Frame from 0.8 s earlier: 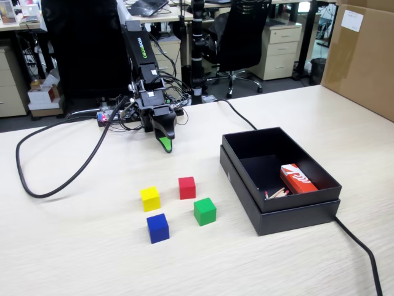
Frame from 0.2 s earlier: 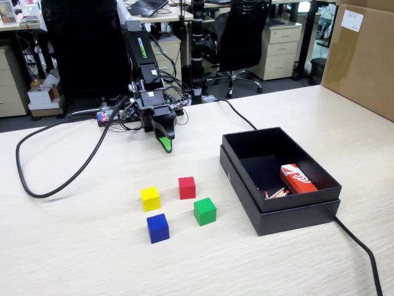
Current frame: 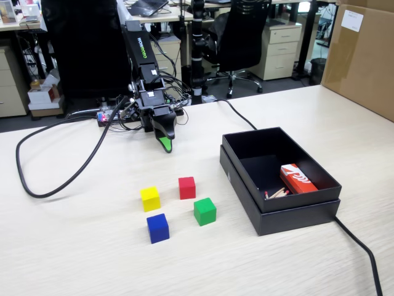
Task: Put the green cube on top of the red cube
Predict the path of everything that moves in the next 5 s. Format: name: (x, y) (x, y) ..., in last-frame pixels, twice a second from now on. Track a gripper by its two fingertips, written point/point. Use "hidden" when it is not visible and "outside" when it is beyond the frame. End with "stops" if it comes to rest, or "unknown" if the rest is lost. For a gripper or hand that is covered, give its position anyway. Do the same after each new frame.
green cube: (205, 212) (205, 212) (205, 212) (205, 212) (205, 212) (205, 212) (205, 212) (205, 212) (204, 210) (201, 207) (191, 177)
black robot gripper: (169, 152)/(172, 138) (169, 152)/(172, 138) (169, 152)/(172, 138) (169, 152)/(171, 139) (173, 140)/(178, 131) (184, 141)/(196, 135) (198, 172)/(217, 172) (200, 202)/(219, 209) (198, 207)/(211, 217) (196, 204)/(205, 216) (188, 175)/(193, 186)

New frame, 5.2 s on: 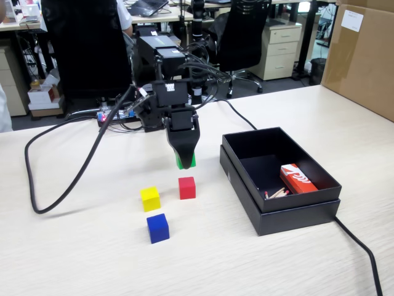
green cube: (185, 158) (187, 158) (183, 164) (182, 169) (185, 172) (187, 175) stops
black robot gripper: (183, 157)/(187, 168) (185, 157)/(188, 168) (181, 162)/(183, 174) (182, 168)/(182, 180) (184, 171)/(186, 183) (186, 173)/(188, 186) (186, 168)/(191, 176) (179, 145)/(184, 145) (170, 139)/(175, 134) (164, 150)/(169, 144) (164, 151)/(168, 141)

